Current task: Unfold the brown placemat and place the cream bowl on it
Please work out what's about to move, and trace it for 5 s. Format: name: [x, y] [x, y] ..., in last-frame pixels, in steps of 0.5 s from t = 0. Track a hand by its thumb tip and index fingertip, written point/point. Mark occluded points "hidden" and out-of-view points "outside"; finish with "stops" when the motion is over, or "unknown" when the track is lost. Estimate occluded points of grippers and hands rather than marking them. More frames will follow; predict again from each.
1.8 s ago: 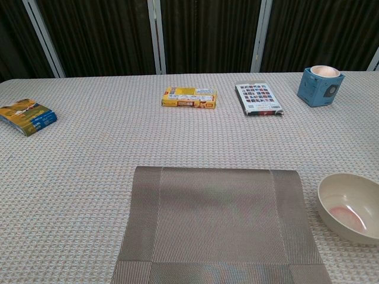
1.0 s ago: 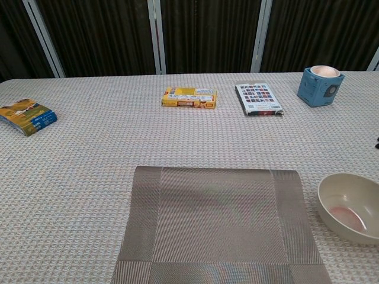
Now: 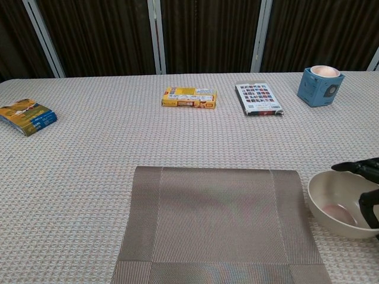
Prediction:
cream bowl: [347, 204] [348, 149] [353, 113] [355, 117] stops
left robot hand: outside outside outside outside outside [5, 253]/[72, 187] [41, 278]/[104, 245] [73, 283]/[126, 264] [97, 283]/[140, 269] [113, 283]/[148, 277] [126, 283]/[148, 282]
right robot hand: [377, 237]/[375, 227] [370, 180]/[369, 168] [368, 133]/[368, 121] [367, 143]/[375, 97] outside outside outside outside outside outside outside

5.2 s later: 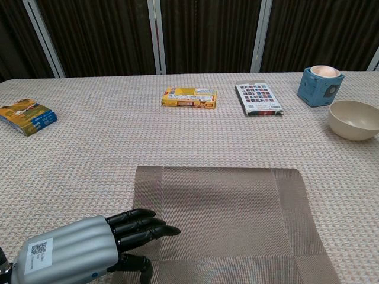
brown placemat: [221, 227] [221, 226] [219, 226] [216, 213] [204, 183] [198, 194] [198, 194] [198, 194] [198, 194] [198, 193] [195, 192]
left robot hand: [129, 283]/[144, 283] [133, 279]/[142, 283] [144, 235]/[152, 240] [162, 121]/[169, 120] [110, 98]/[116, 92] [78, 121]/[80, 62] [7, 106]/[14, 30] outside outside outside outside
right robot hand: outside outside outside outside outside outside [378, 172]/[324, 113] [344, 226]/[282, 159] [323, 247]/[258, 181] [318, 248]/[256, 183] [298, 239]/[242, 171]

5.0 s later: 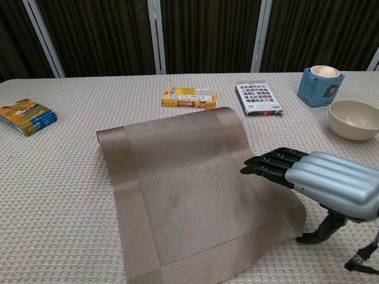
brown placemat: [195, 192] [194, 195] [218, 207] [287, 196] [287, 175] [288, 176] [288, 176] [288, 176] [288, 176] [292, 175] [293, 175]
left robot hand: outside outside outside outside outside outside [68, 182]/[111, 125] [116, 207]/[157, 169] [151, 212]/[191, 181] [171, 211]/[204, 190] [179, 211]/[204, 197]
right robot hand: [298, 239]/[242, 171] [283, 212]/[261, 193] [313, 196]/[303, 204] [377, 148]/[367, 140] [349, 97]/[295, 69] outside outside outside outside outside outside

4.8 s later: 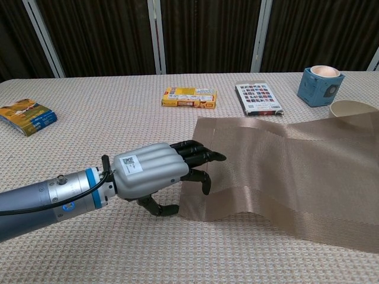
brown placemat: [293, 175] [293, 176] [293, 176] [289, 177] [268, 185] [237, 200] [214, 210] [200, 215] stops
left robot hand: [178, 209]/[206, 193] [181, 214]/[201, 203] [183, 213]/[194, 207] [176, 204]/[182, 200] [144, 207]/[150, 202] [97, 237]/[104, 232] [60, 260]/[69, 254] [35, 276]/[46, 269] [14, 259]/[64, 199] [1, 249]/[75, 157] outside

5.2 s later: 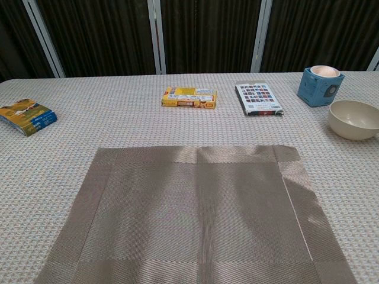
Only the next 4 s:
cream bowl: [356, 120] [356, 120] [364, 109] [348, 88] [274, 107] [215, 159] [208, 173] [203, 181] [201, 183]
right robot hand: outside [378, 136]/[374, 106] [375, 135]/[372, 110] [358, 115]/[359, 87] [297, 133]/[280, 102] [248, 169]/[244, 162] [241, 178]/[217, 169] [243, 182]/[189, 165] [294, 149]/[226, 112]

